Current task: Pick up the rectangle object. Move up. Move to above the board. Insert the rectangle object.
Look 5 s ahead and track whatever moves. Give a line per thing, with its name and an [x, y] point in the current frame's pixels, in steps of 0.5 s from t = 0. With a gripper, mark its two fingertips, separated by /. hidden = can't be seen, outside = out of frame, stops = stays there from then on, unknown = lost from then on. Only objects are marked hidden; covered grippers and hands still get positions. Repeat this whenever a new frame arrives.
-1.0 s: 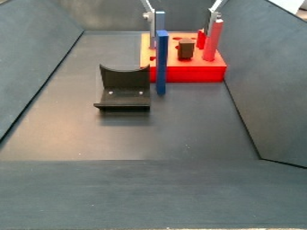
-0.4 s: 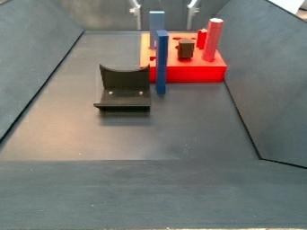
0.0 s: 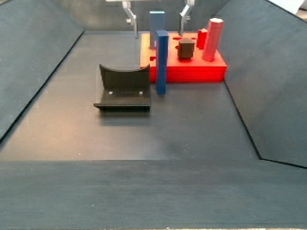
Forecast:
dark blue rectangular peg: [162, 63] [162, 63] [163, 63] [164, 63] [163, 61] [164, 45] [169, 26] [174, 5] [175, 0] [175, 0] hidden
gripper: [140, 38]/[178, 36] [145, 49]/[180, 47] [146, 52]/[181, 50] [156, 51]/[172, 50] [155, 49]/[171, 48] [154, 34]/[171, 34] [160, 11]/[178, 11] outside outside outside outside

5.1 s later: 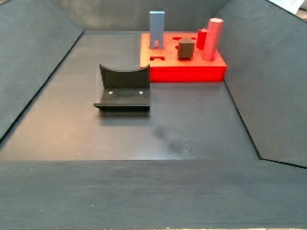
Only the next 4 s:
dark blue rectangular peg: hidden hidden hidden [150, 0] [151, 1] [152, 6] [153, 14] [154, 22] [154, 26]
gripper: outside outside outside outside outside outside outside/[153, 1] [153, 1]/[154, 5] [153, 11]/[153, 15]

